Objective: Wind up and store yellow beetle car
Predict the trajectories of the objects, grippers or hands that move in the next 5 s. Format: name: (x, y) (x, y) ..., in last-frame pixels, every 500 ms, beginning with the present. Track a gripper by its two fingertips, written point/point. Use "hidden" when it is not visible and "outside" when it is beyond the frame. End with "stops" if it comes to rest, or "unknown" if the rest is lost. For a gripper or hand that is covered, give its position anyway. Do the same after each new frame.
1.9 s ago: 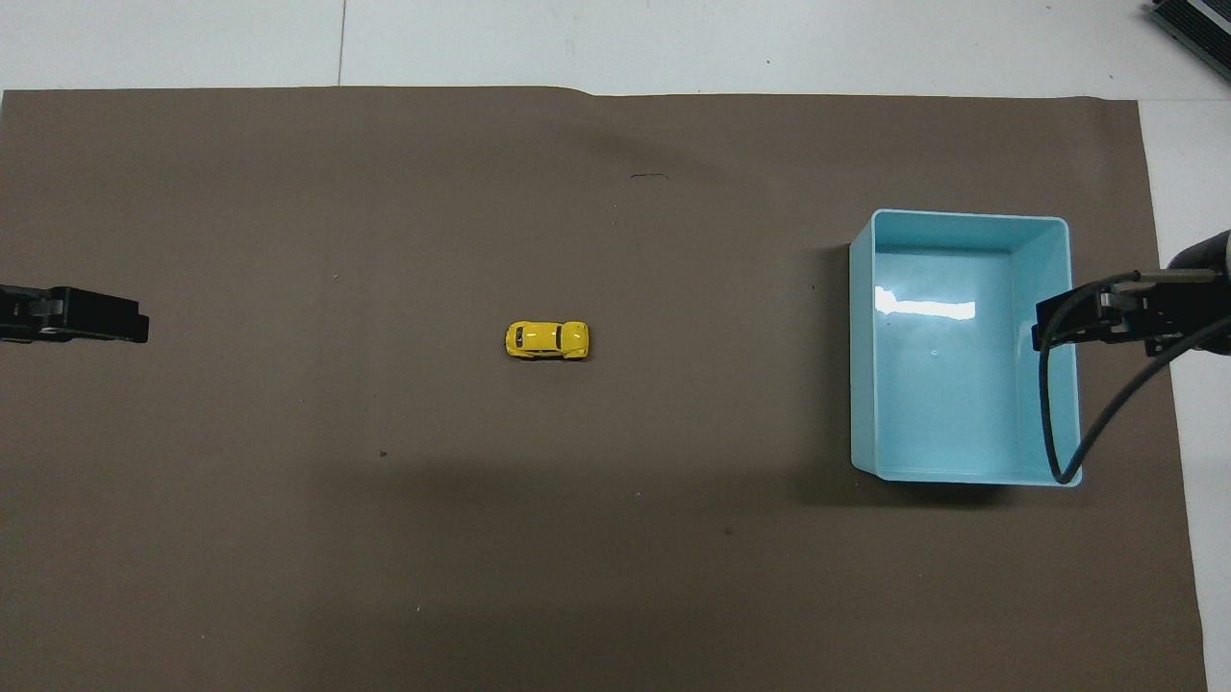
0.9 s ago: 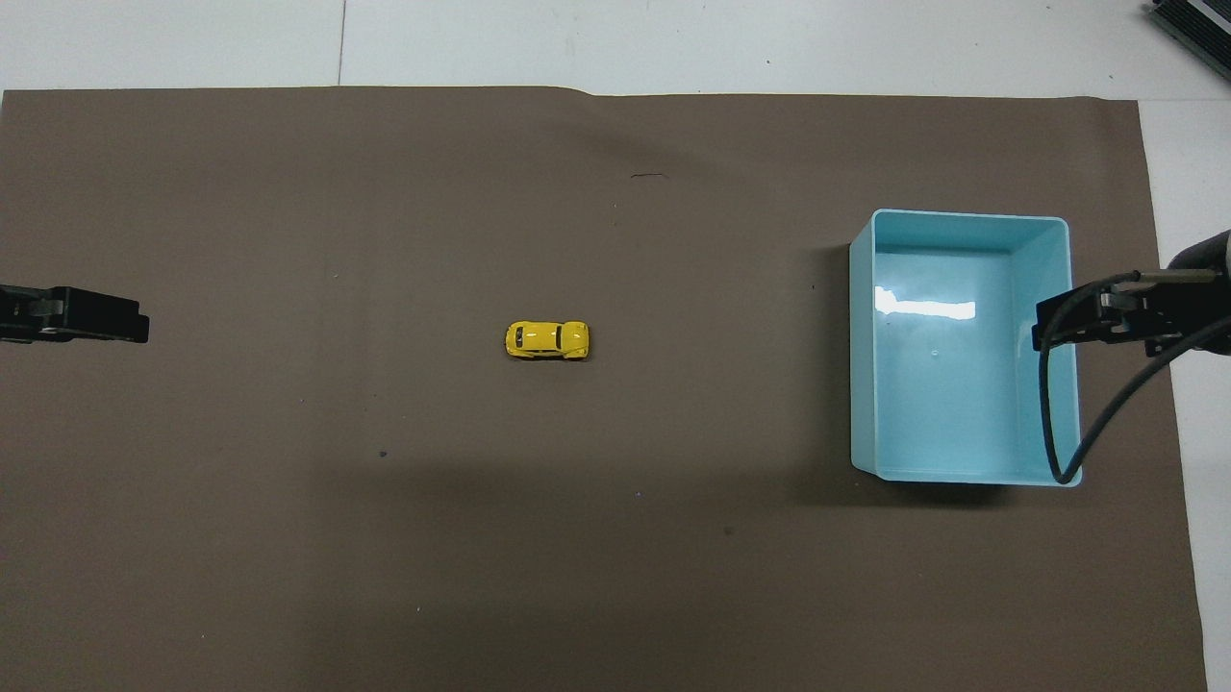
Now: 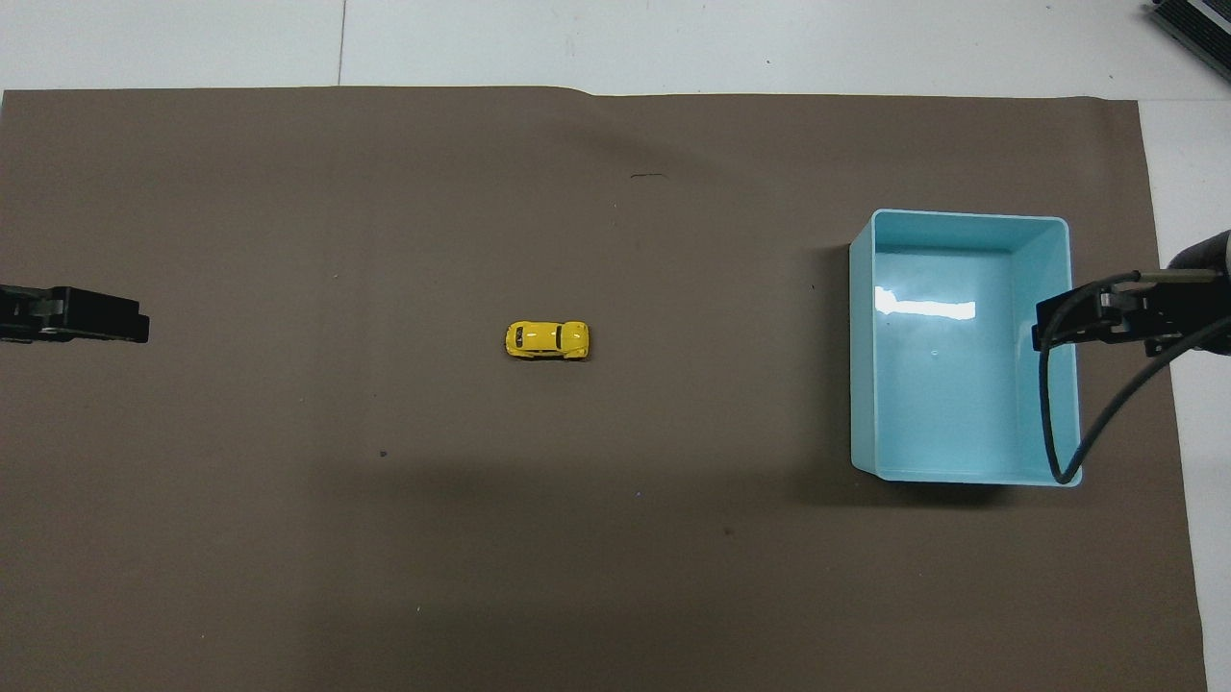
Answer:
robot's left gripper: (134, 327)/(24, 328) (134, 327)/(24, 328) (134, 327)/(24, 328) (137, 315)/(27, 327) (158, 286)/(62, 340) (171, 246)/(131, 342) (198, 187)/(221, 282) (312, 179)/(349, 258) (449, 221)/(464, 296) (486, 256)/(493, 327) (517, 288)/(528, 352)

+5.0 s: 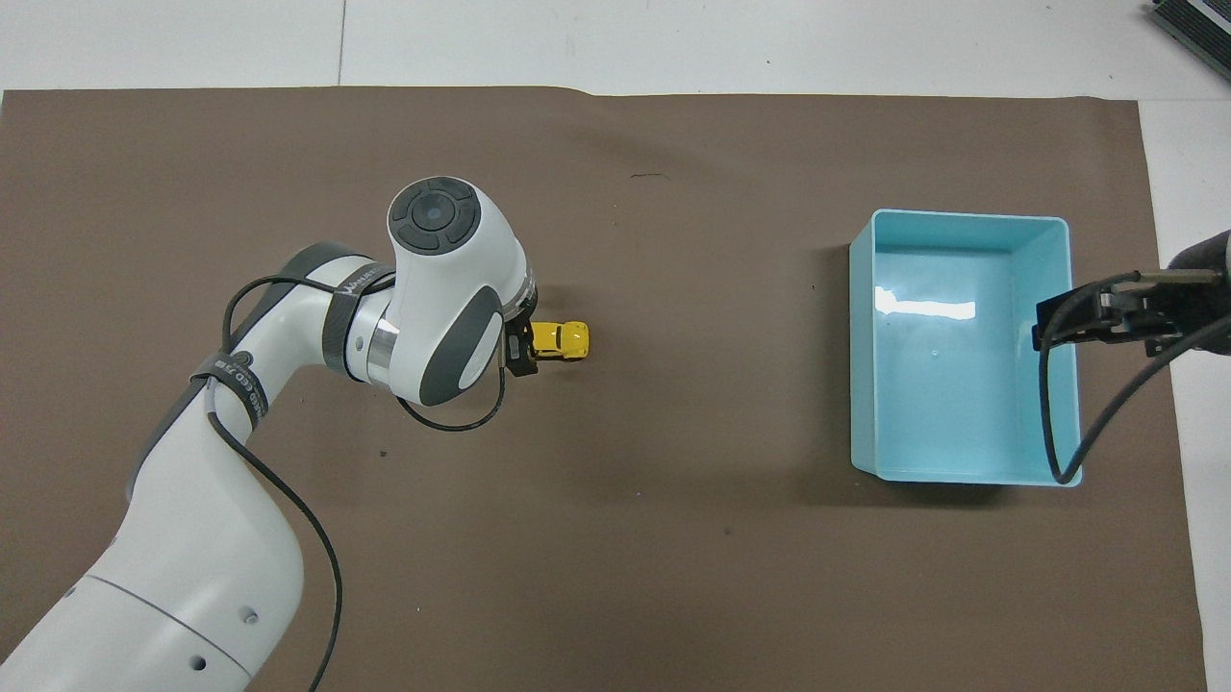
yellow beetle toy car: (548, 340) (548, 340) (548, 338) (548, 338) (521, 339) (466, 340) (438, 340) (476, 337) (596, 326) (783, 307) (810, 302)
robot's left gripper: (517, 288)/(528, 352) (524, 287)/(536, 351) (539, 318)/(544, 347) (538, 318)/(543, 347) (514, 319)/(520, 348) (453, 321)/(459, 349) (424, 320)/(430, 349) (382, 284)/(396, 347) (361, 266)/(375, 335) (358, 255)/(367, 326) (332, 217)/(333, 293)

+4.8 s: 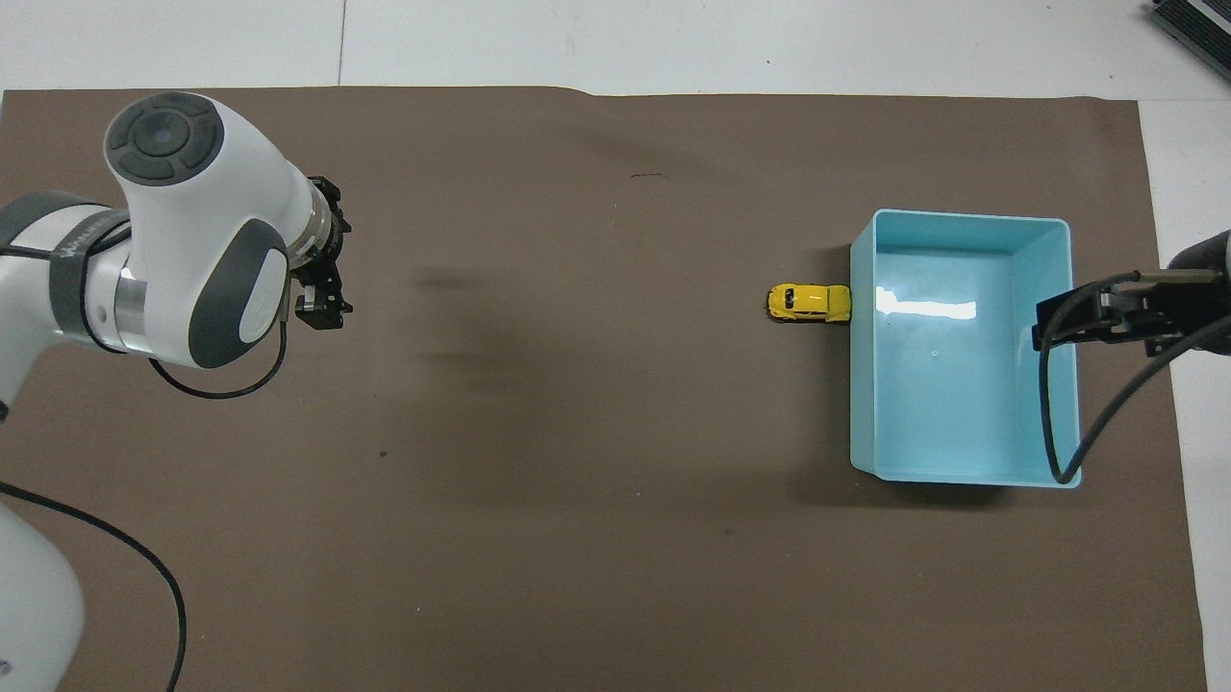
robot's left gripper: (340, 232)/(343, 305) (324, 194)/(318, 273) (289, 175)/(267, 257) (288, 176)/(245, 250) (264, 185)/(193, 240) (235, 216)/(145, 244) (181, 244)/(82, 253) (143, 259)/(33, 265) (119, 311)/outside (137, 311)/(25, 310) (153, 323)/(40, 320)
robot's right gripper: (1147, 344)/(1042, 339) (1147, 344)/(1042, 339) (1147, 345)/(1041, 339) (1140, 348)/(1034, 330) (1114, 362)/(1017, 307) (1074, 369)/(1001, 286) (1020, 358)/(974, 266) (939, 345)/(915, 256) (910, 319)/(899, 236) (853, 312)/(848, 237) (826, 313)/(824, 244)

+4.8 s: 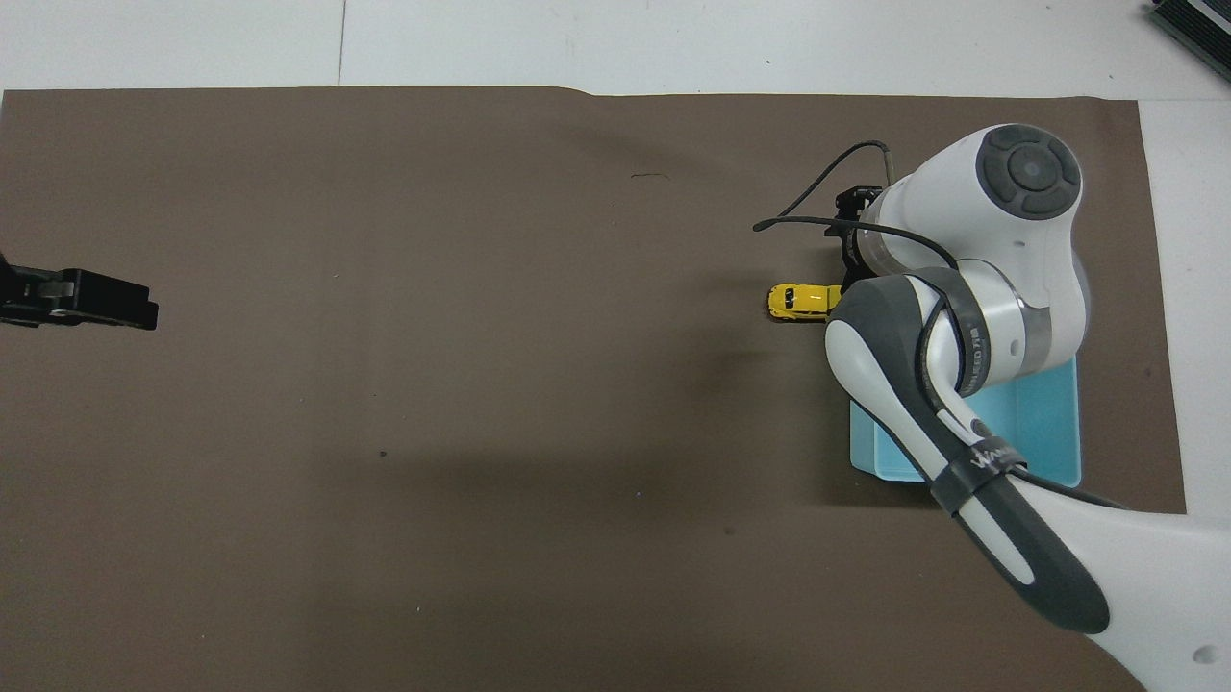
yellow beetle toy car: (810, 302) (810, 302) (810, 302) (810, 303) (805, 305) (804, 298) (807, 294) (817, 296) (839, 296) (866, 312) (911, 325)
robot's right gripper: (835, 310)/(833, 238) (815, 324)/(813, 257) (807, 336)/(805, 271) (805, 330)/(805, 282) (802, 321)/(801, 291) (800, 315)/(799, 283) (806, 312)/(804, 278) (817, 316)/(816, 279) (845, 316)/(839, 277) (881, 323)/(863, 284) (921, 339)/(891, 309)

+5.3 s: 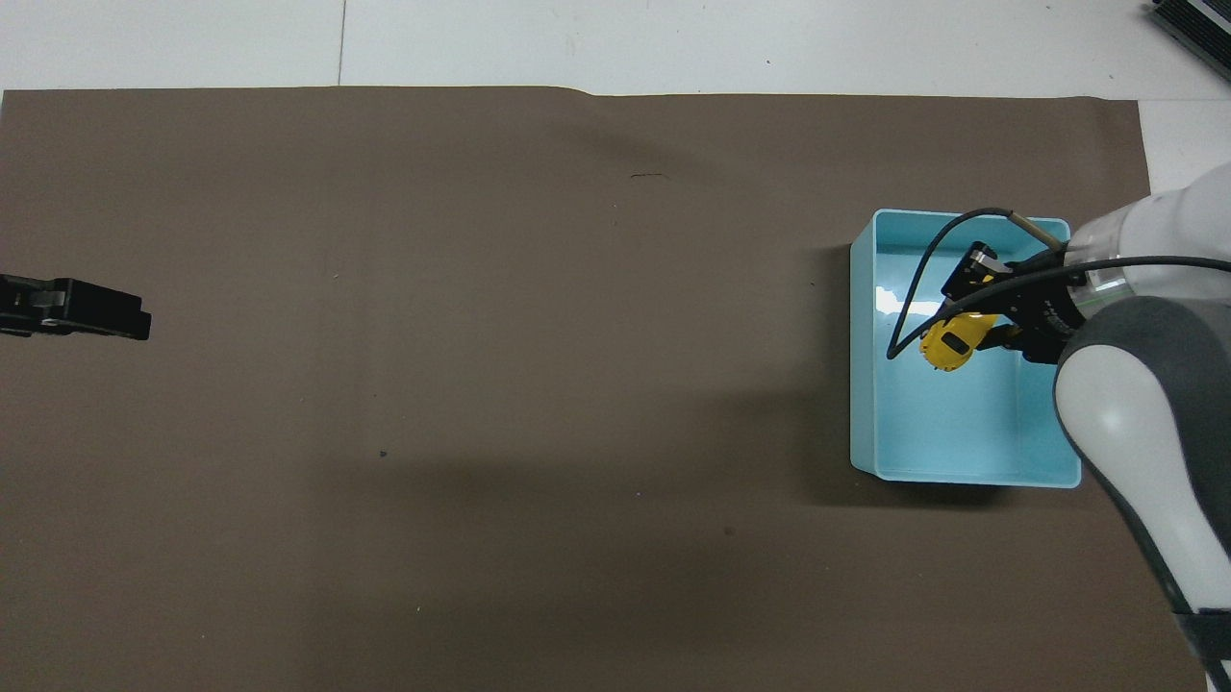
yellow beetle toy car: (964, 331) (1016, 334) (1011, 341) (988, 353) (972, 374) (958, 391) (948, 401) stops
robot's right gripper: (978, 339)/(945, 313) (1041, 339)/(1004, 322) (1030, 348)/(992, 338) (1009, 360)/(973, 354) (989, 380)/(955, 375) (973, 401)/(940, 397) (965, 409)/(933, 408) (984, 395)/(925, 393) (1009, 363)/(935, 362) (1052, 333)/(969, 331) (1105, 325)/(1013, 322)

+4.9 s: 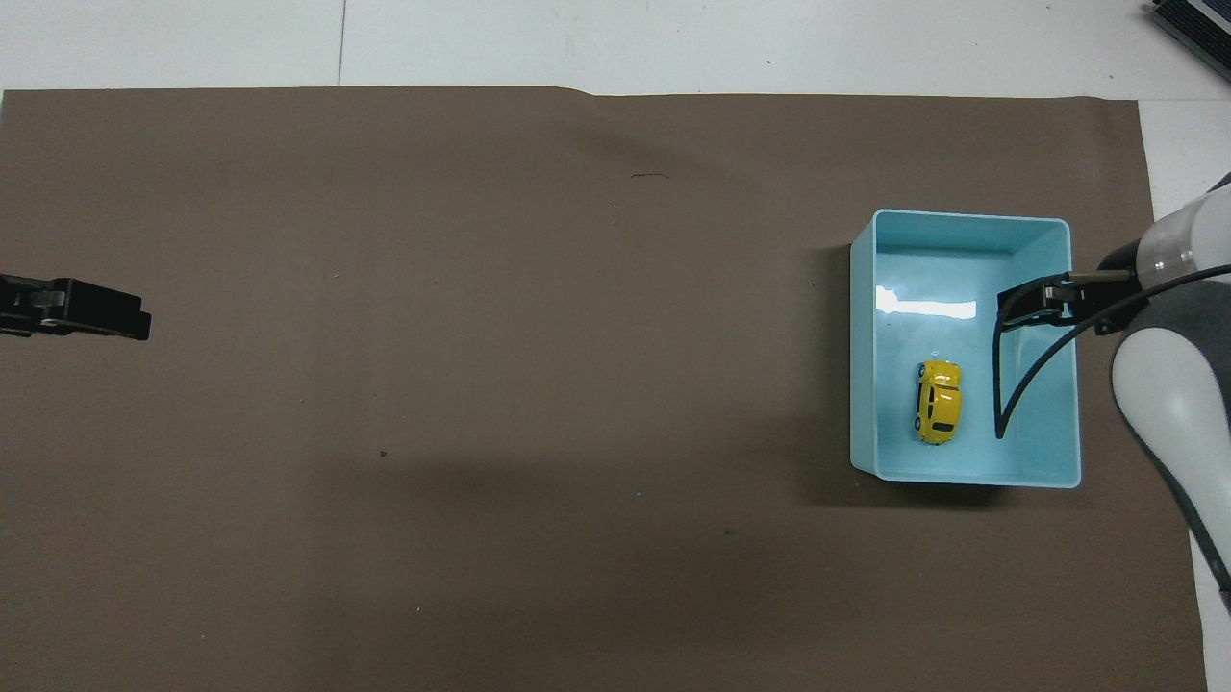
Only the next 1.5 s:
robot's right gripper: (1095, 325)/(1005, 322) (1142, 330)/(1043, 326) (1164, 332)/(1061, 327) (1164, 332)/(1061, 327)

